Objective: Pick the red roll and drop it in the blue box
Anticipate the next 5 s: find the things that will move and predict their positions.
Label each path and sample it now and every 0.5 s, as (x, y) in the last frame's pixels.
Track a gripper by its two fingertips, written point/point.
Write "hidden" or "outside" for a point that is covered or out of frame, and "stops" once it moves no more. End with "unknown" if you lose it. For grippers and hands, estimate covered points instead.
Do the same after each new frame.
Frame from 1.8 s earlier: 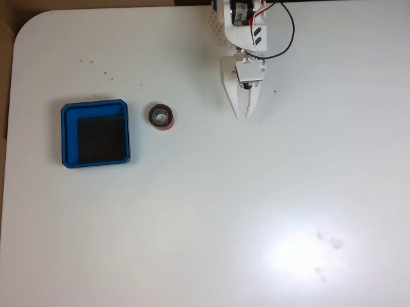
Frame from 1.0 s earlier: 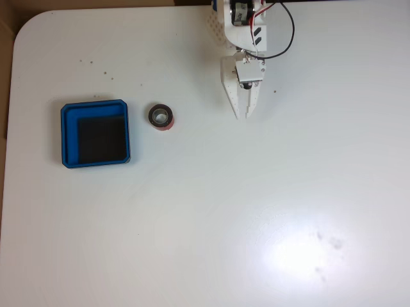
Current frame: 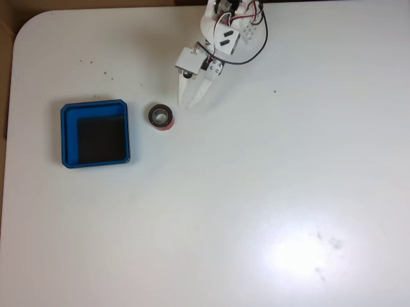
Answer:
gripper: (180, 105)/(180, 105) (164, 95)/(164, 95) (158, 100)/(158, 100) (146, 117)/(146, 117) (154, 112)/(154, 112) (163, 113)/(163, 114) (165, 114)/(171, 128) (163, 119)/(168, 133) (161, 123)/(167, 137) stops

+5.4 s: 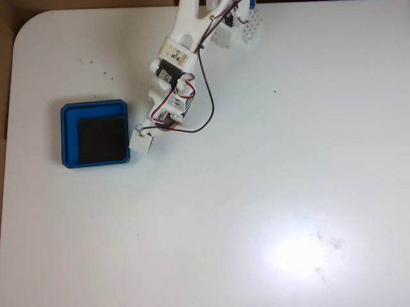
red tape roll: (165, 118) (161, 114) (153, 115) (130, 118) (103, 128) (94, 132) (101, 135) (108, 138) stops
gripper: (164, 124)/(168, 136) (164, 124)/(165, 124) (159, 125)/(159, 126) (126, 119)/(126, 120) (102, 137)/(102, 137) (97, 138)/(97, 139) (97, 138)/(97, 139) (93, 135)/(93, 141) (115, 103)/(117, 109) (176, 102)/(181, 105) (223, 119)/(230, 119)

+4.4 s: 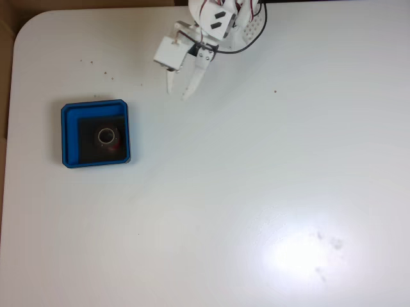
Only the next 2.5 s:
gripper: (168, 98)/(173, 102) (217, 119)/(224, 119) (245, 118)/(253, 116) (249, 118)/(256, 116) (249, 116)/(249, 116) (249, 116)/(249, 116)

